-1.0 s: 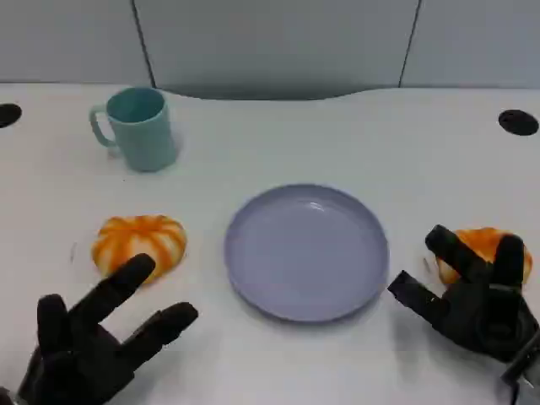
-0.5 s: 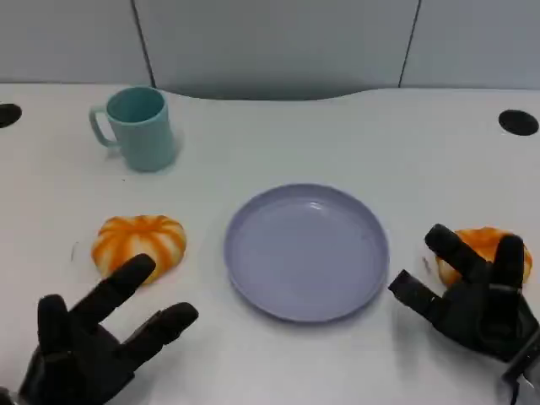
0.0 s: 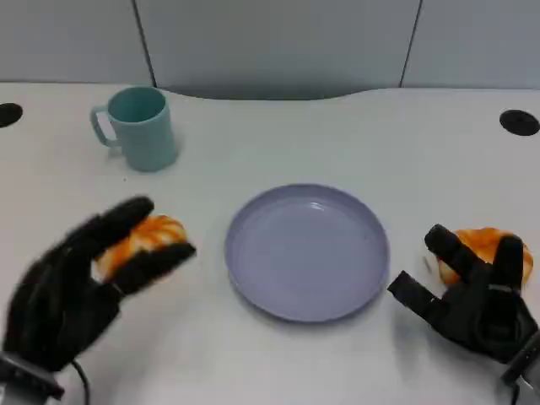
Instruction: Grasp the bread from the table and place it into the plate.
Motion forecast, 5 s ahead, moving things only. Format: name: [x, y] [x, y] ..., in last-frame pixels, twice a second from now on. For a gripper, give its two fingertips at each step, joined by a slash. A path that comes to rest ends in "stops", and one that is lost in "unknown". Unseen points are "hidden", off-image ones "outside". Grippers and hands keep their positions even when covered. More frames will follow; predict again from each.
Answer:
orange striped round bread: [139, 247] [139, 247] [139, 247] [144, 249] [139, 251] hidden [143, 245] [159, 210] [179, 167] [205, 158] [261, 224]
left gripper: [49, 263]/[148, 203] [94, 256]/[160, 208] [140, 249]/[172, 213] [204, 217]/[219, 186] [243, 200]/[262, 168] [202, 239]/[217, 196] [153, 249]/[156, 199] [158, 229]/[164, 175] [175, 202]/[189, 143] [198, 201]/[217, 139] [243, 268]/[273, 207]
right gripper: [510, 239]/[432, 232] [512, 241]/[433, 233] [513, 243]/[433, 234] [508, 243]/[429, 232] [504, 239]/[424, 228] [502, 242]/[422, 230] [503, 242]/[424, 230] [503, 237]/[424, 225] [504, 230]/[424, 218] [499, 225]/[421, 213] [492, 222]/[413, 211]

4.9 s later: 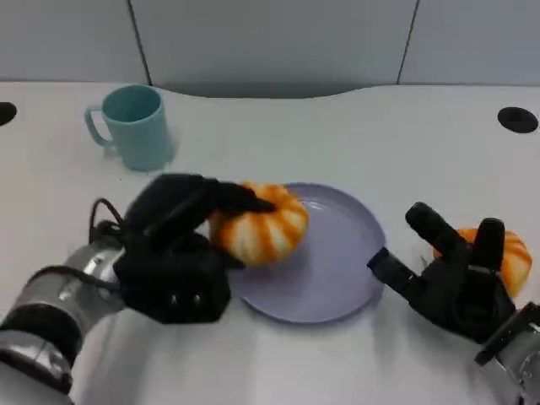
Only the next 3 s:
orange striped round bread: [259, 223] [267, 230] [277, 210] [279, 204] stops
left gripper: [242, 265]/[273, 207] [244, 281]/[276, 210] [251, 248]/[267, 162] [221, 206]/[239, 126] [100, 239]/[169, 177] [84, 278]/[164, 221] [90, 274]/[171, 223]
right gripper: [492, 222]/[413, 210] [490, 225]/[412, 212] [490, 225]/[412, 213] [487, 225]/[409, 213] [491, 223]/[413, 211] [513, 228]/[435, 210] [520, 230]/[440, 211]

